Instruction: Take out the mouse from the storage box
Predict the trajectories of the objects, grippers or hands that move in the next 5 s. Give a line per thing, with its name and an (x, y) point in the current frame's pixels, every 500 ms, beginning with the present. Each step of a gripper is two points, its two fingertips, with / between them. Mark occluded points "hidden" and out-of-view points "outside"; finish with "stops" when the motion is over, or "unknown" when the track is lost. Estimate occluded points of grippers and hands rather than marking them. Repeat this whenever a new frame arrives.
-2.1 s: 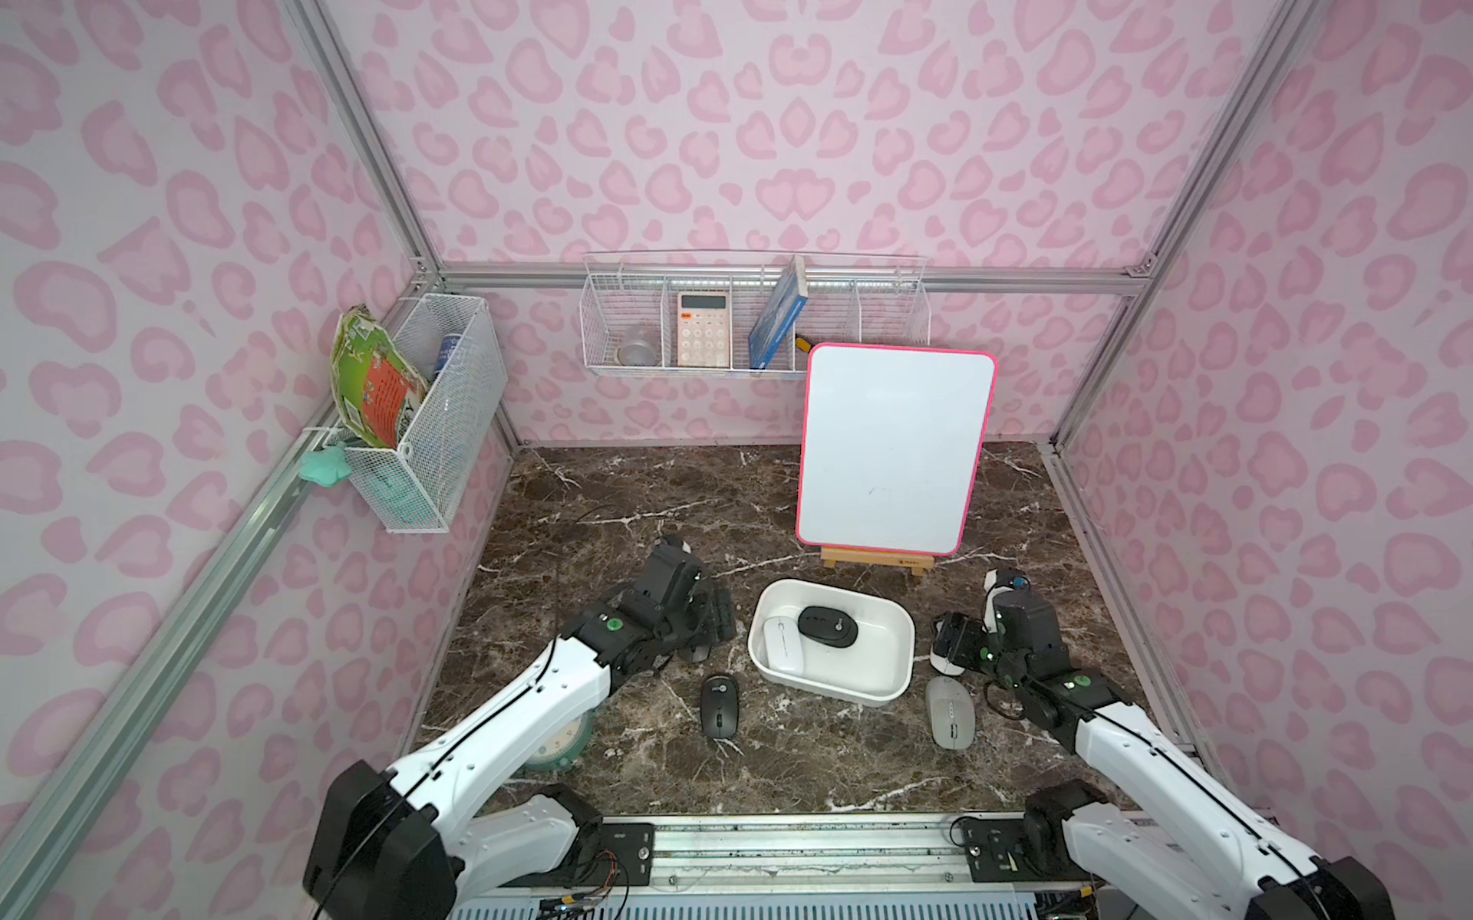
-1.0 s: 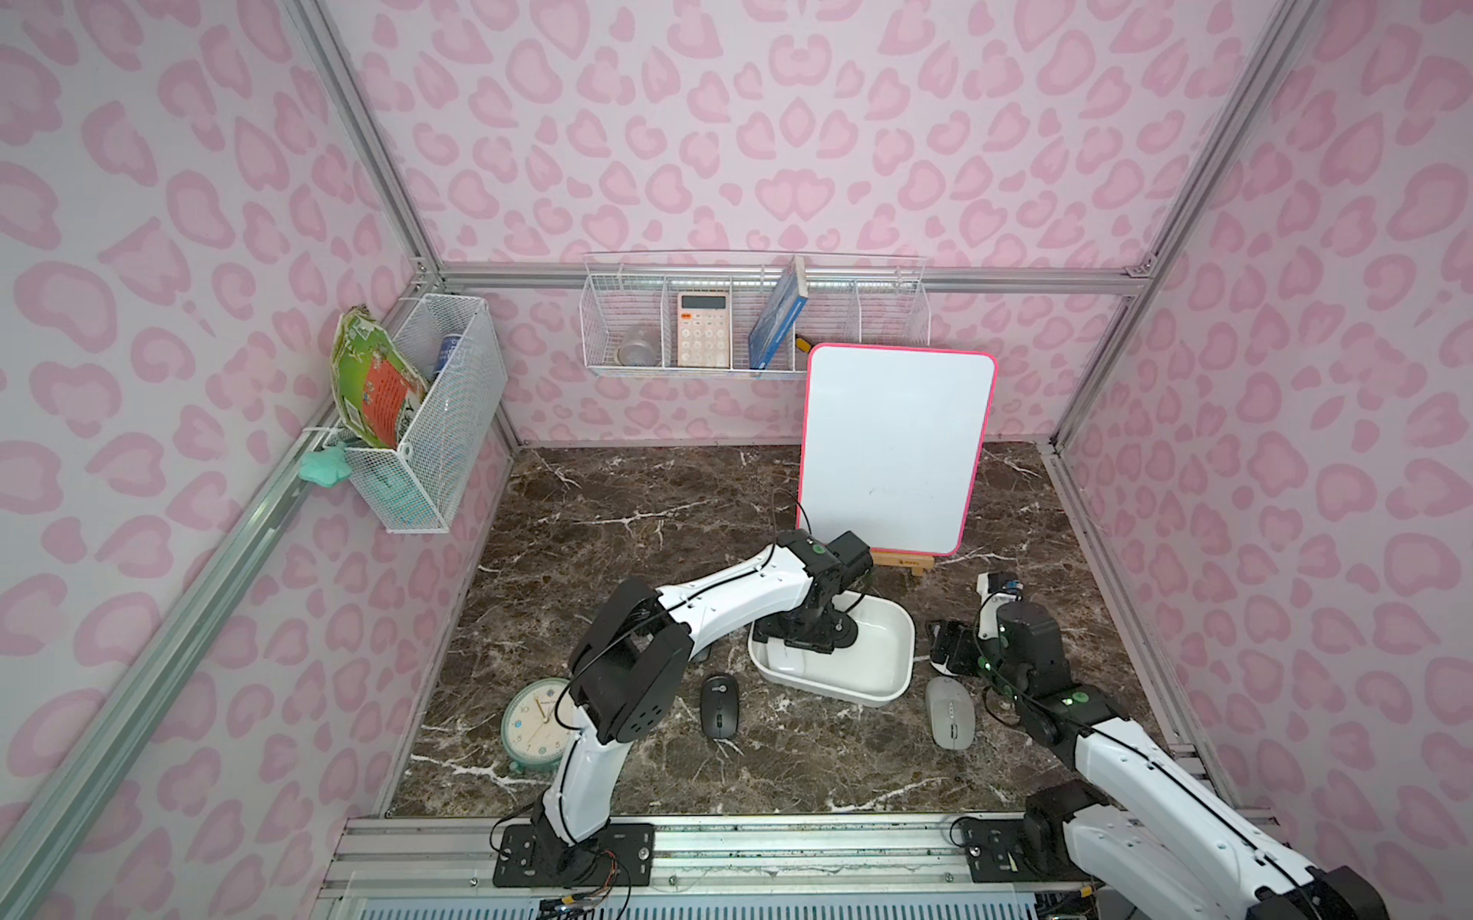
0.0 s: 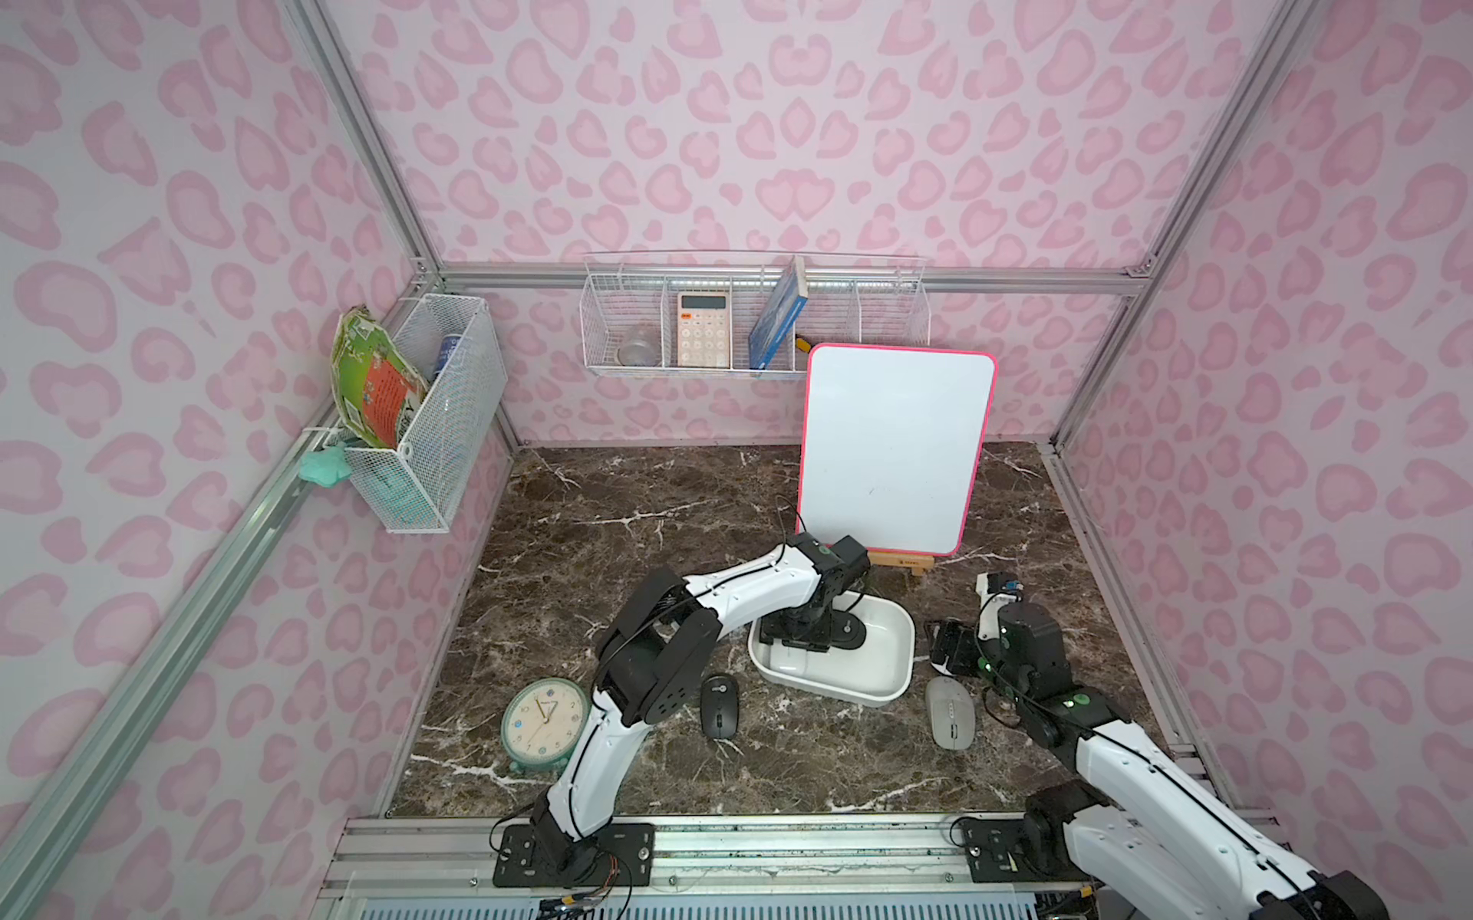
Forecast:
white computer mouse: (787, 644) (792, 646) (769, 695) (780, 736) (789, 738) stops
robot's left gripper: (781, 640)/(816, 643) (784, 629)/(820, 632) (764, 673)/(802, 682) (780, 713)/(816, 731) (792, 719)/(826, 738) (790, 713)/(831, 738) (746, 671)/(797, 688) (662, 641)/(719, 634) (652, 646)/(707, 638) stops
robot's right gripper: (925, 623)/(970, 630) (926, 622)/(970, 629) (924, 623)/(968, 630) (922, 626)/(966, 632) (920, 624)/(964, 630) (917, 621)/(961, 627) (877, 619)/(922, 613) (824, 636)/(871, 613) (812, 638)/(859, 612) (802, 654)/(844, 625) (797, 647)/(839, 615)

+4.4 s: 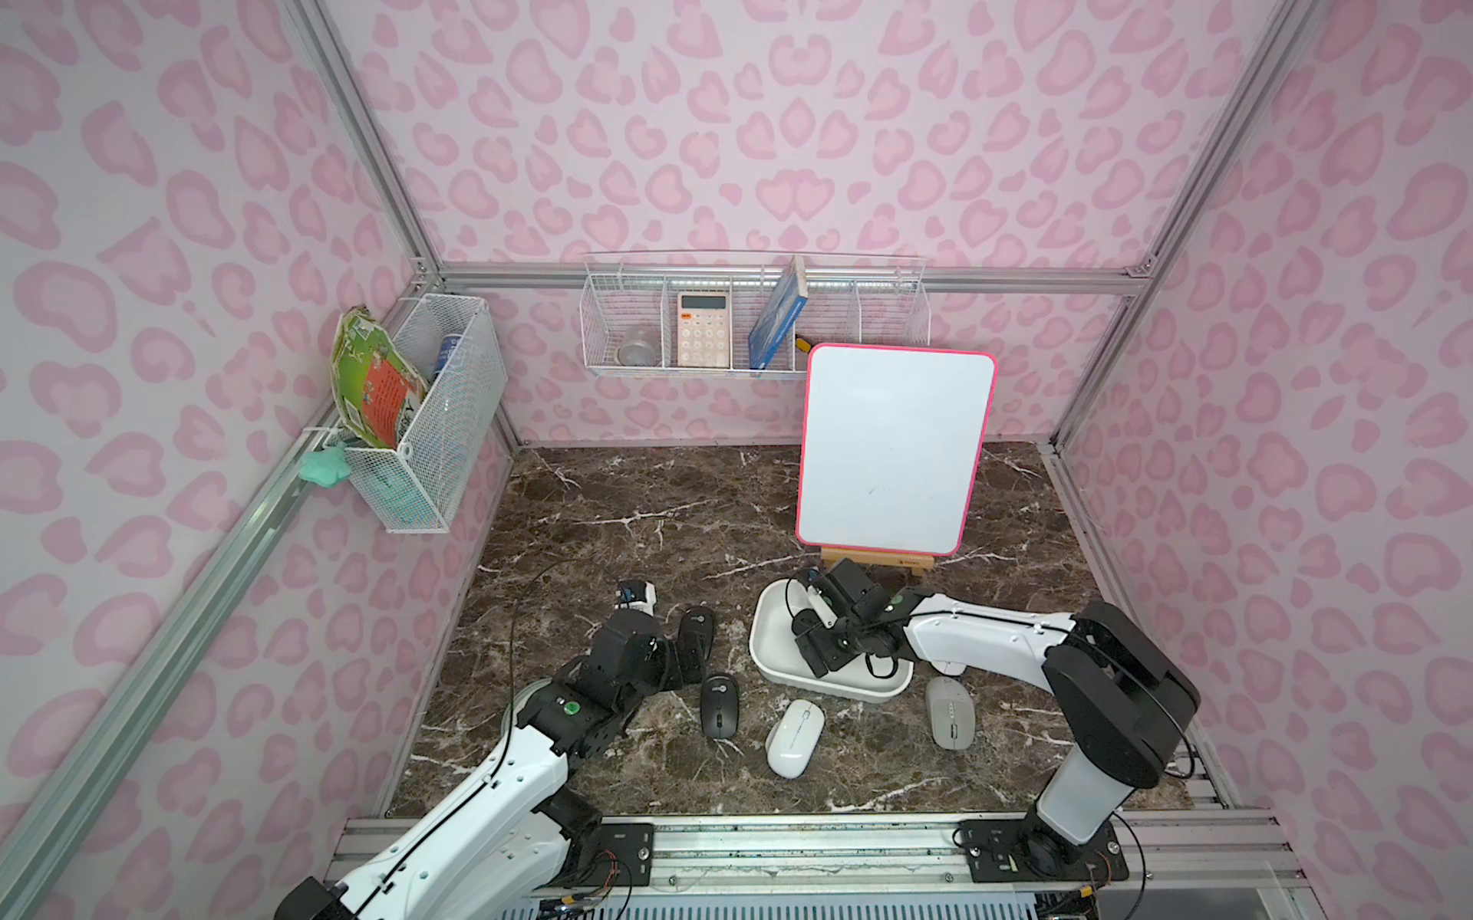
black computer mouse: (822, 635) (821, 635) (820, 635) (822, 630) (827, 634) (841, 676) (854, 718) (866, 752) stops
robot's left gripper: (651, 644)/(706, 636) (650, 642)/(704, 634) (650, 642)/(704, 633) (648, 641)/(702, 632) (646, 641)/(701, 632) (644, 640)/(699, 631) (644, 640)/(699, 631) (645, 641)/(699, 631) (645, 641)/(700, 632) (639, 638)/(694, 628) (576, 594)/(632, 563)
robot's right gripper: (803, 652)/(845, 624) (799, 650)/(843, 617) (799, 640)/(829, 616) (802, 634)/(827, 615) (804, 633)/(832, 612) (807, 715)/(836, 689) (841, 760)/(872, 738) (849, 757)/(880, 738) (838, 755)/(881, 729) (858, 641)/(908, 626) (944, 555)/(1007, 565)

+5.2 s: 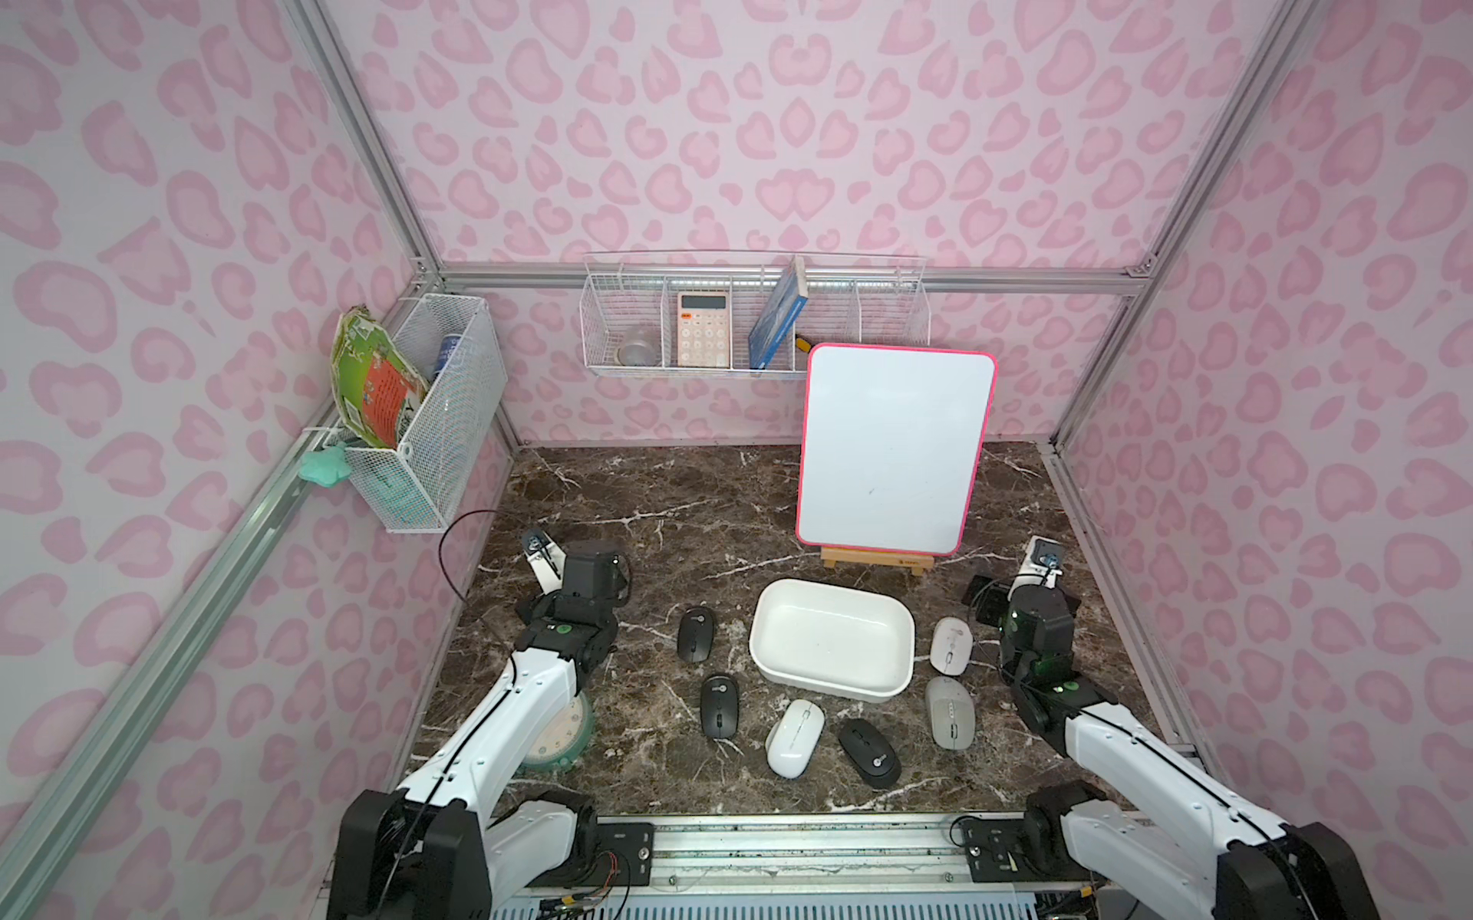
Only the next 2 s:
robot's right gripper: (982, 561)/(1047, 578) (1009, 563)/(1075, 583) (1019, 569)/(1083, 590) (992, 560)/(1055, 570) (994, 558)/(1057, 569)

